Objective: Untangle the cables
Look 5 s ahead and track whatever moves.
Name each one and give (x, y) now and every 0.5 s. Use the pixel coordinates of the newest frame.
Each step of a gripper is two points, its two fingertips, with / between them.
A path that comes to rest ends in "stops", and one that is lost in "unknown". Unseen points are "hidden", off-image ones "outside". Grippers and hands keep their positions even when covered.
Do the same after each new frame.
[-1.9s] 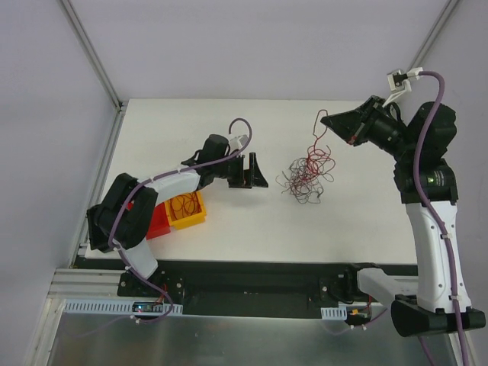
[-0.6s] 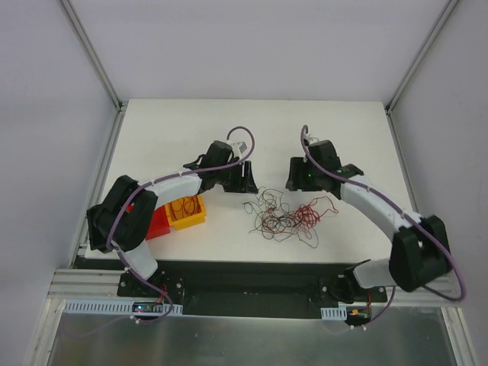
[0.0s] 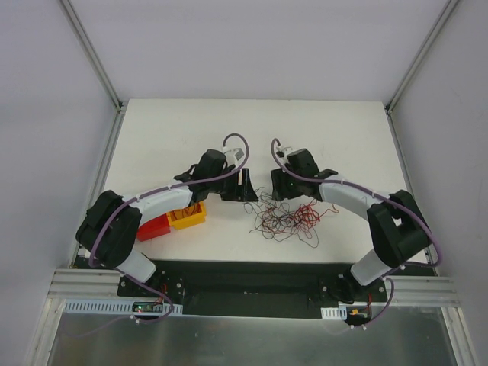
tangle of red and dark cables: (291, 218) (291, 218) (292, 195) (293, 173) (296, 168) (302, 194) (303, 201) stops
thin dark cable: (273, 212) (273, 212) (284, 172) (295, 132) (303, 109) (306, 113) (282, 135) (250, 163) (173, 153) (137, 173) (141, 202)
thin dark cable: (281, 220) (281, 220) (282, 205) (284, 189) (291, 186) (305, 203) (308, 207) stops
robot's left gripper: (245, 197)/(258, 198) (240, 201)/(255, 202) (242, 204)/(257, 205) (260, 200)/(274, 198) (271, 195)/(283, 193) (259, 173)/(277, 175) (262, 127)/(278, 143) (270, 165)/(270, 166) (174, 150)/(175, 151) (138, 178)/(139, 178) (137, 196)/(138, 195)
robot's right gripper: (274, 196)/(287, 192) (270, 197)/(282, 192) (267, 196)/(277, 191) (271, 156)/(271, 156) outside (337, 49)/(337, 49) (301, 87)/(301, 87) (268, 108)/(271, 106) (272, 171)/(288, 166) (274, 185)/(289, 179) (274, 187)/(289, 181)

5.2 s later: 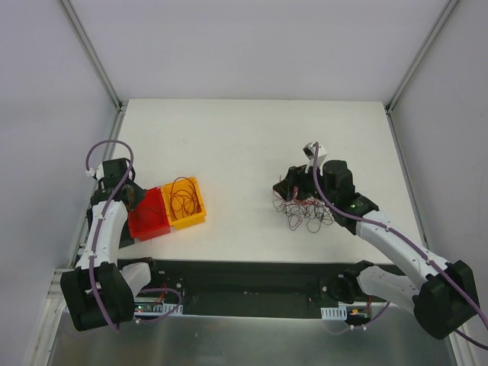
robot's left gripper: (140, 198)/(140, 198) (136, 215)/(148, 200) (126, 198)/(142, 184) (141, 185)/(153, 179) (150, 186)/(151, 185) (145, 186)/(155, 183) (152, 186)/(155, 185) (148, 180)/(148, 180) (152, 201)/(153, 201) (138, 194)/(154, 184) (172, 154)/(189, 148)
robot's right gripper: (274, 186)/(289, 181) (274, 187)/(289, 182) (273, 187)/(288, 181) (273, 186)/(287, 181) (272, 186)/(287, 181) (272, 186)/(287, 181) (272, 186)/(287, 181) (272, 186)/(287, 181) (272, 187)/(286, 182) (274, 187)/(289, 183) (304, 186)/(317, 189)

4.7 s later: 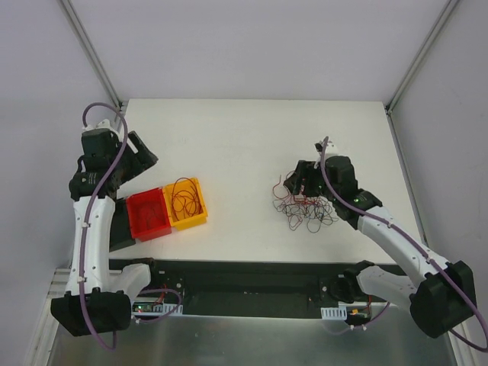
tangle of red and dark cables: (303, 201) (303, 201) (302, 198) (299, 196) (296, 193) (296, 186) (266, 163) stops
thin dark cable: (308, 207) (308, 207) (305, 202) (304, 183) (312, 142) (365, 57) (425, 152) (295, 147) (287, 191) (289, 224) (292, 232)
robot's left gripper: (137, 169)/(156, 157) (194, 161)/(210, 157) (206, 165)/(220, 164) (223, 168)/(235, 171) (291, 144)/(303, 158) (295, 168)/(302, 168) (256, 130)/(267, 126) (256, 114)/(269, 114) (242, 130)/(257, 132) (244, 156)/(258, 160) (271, 209)/(285, 218)
robot's right gripper: (286, 182)/(302, 182) (285, 200)/(300, 201) (279, 210)/(279, 210) (308, 133)/(308, 133) (309, 96)/(309, 96) (402, 26)/(402, 26) (422, 49)/(422, 49) (316, 121)/(316, 121) (278, 159)/(278, 159) (286, 190)/(286, 190) (303, 228)/(303, 228)

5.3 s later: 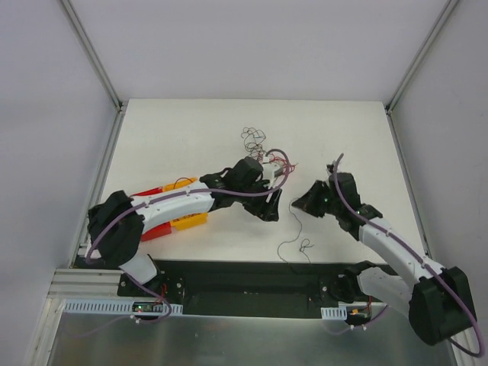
thin dark cable: (294, 238) (286, 213) (298, 231) (302, 235) (277, 215) (276, 222) (276, 229) (258, 219) (225, 196) (161, 189) (85, 186)
robot's left gripper: (266, 210)/(278, 218) (249, 195)/(268, 205) (274, 204)/(291, 215) (267, 209)/(280, 220) (244, 196)/(265, 207) (256, 208)/(276, 221) (269, 211)/(288, 226) (268, 216)/(280, 227) (246, 204)/(247, 205) (124, 175)/(124, 174) (92, 198)/(93, 198)
robot's right gripper: (293, 203)/(293, 203) (279, 174)/(279, 174) (298, 208)/(298, 208) (286, 188)/(286, 188) (272, 191)/(273, 191) (287, 205)/(299, 211) (299, 211)/(312, 217) (305, 209)/(317, 215) (303, 206)/(315, 213) (299, 203)/(310, 209) (296, 200)/(307, 205)

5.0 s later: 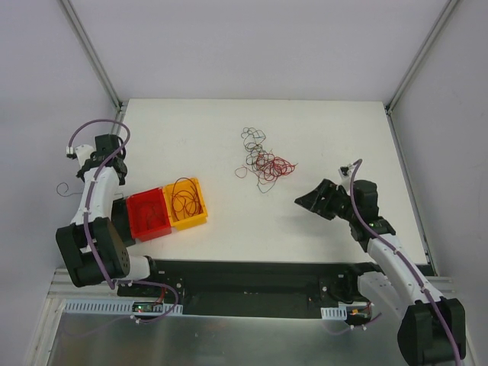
thin dark cable: (149, 213) (161, 211) (174, 208) stops
thin dark cable: (85, 186) (122, 214) (135, 217) stops
yellow bin: (186, 204) (197, 201) (210, 199) stops
red bin: (149, 214) (161, 211) (174, 210) stops
black bin: (111, 225) (123, 223) (137, 221) stops
coiled dark red cable: (186, 201) (197, 198) (210, 195) stops
robot's left gripper: (92, 199)/(93, 198) (127, 213)/(128, 213) (141, 220)/(142, 219) (121, 207)/(138, 187) (113, 213)/(133, 189) (94, 258)/(99, 228) (107, 262)/(106, 247) (101, 248)/(101, 247) (136, 213)/(137, 212) (139, 220)/(144, 213) (128, 202)/(142, 180)
robot's right gripper: (296, 200)/(306, 205) (295, 200)/(306, 205) (292, 204)/(302, 208) (274, 205)/(286, 208) (247, 205)/(259, 205) (249, 209)/(260, 209) (257, 204)/(268, 205) (265, 202)/(275, 203) (268, 203)/(279, 204) (262, 198)/(273, 200) (244, 199)/(255, 200)

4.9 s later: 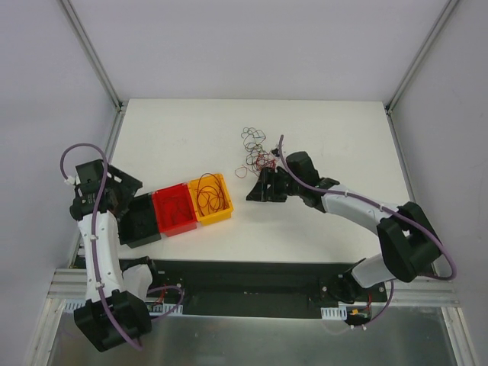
tangle of red and dark cables: (265, 160) (265, 160) (265, 160) (265, 160) (264, 160) (264, 161) (277, 155) (290, 155) (294, 173) (295, 180) (297, 174)
thin dark cable: (175, 208) (173, 208) (150, 211) stops
yellow bin: (211, 199) (210, 199) (187, 204) stops
red bin: (175, 210) (173, 210) (150, 212) stops
black bin: (138, 220) (137, 220) (112, 221) stops
coiled dark red cable: (211, 195) (210, 195) (187, 200) stops
robot's left gripper: (127, 207)/(140, 186) (152, 182)/(169, 166) (166, 156)/(184, 144) (215, 131)/(233, 126) (215, 141)/(233, 138) (219, 145)/(236, 141) (219, 145)/(237, 141) (219, 146)/(238, 141) (221, 147)/(239, 143) (223, 148)/(242, 145) (225, 150)/(243, 146)
robot's right gripper: (247, 198)/(259, 198) (224, 203)/(234, 203) (210, 206)/(220, 205) (271, 171)/(283, 174) (287, 159)/(301, 163) (285, 162)/(289, 166) (294, 123)/(294, 123) (304, 141)/(306, 142) (301, 153)/(315, 156) (319, 184)/(335, 198) (313, 183)/(314, 184)

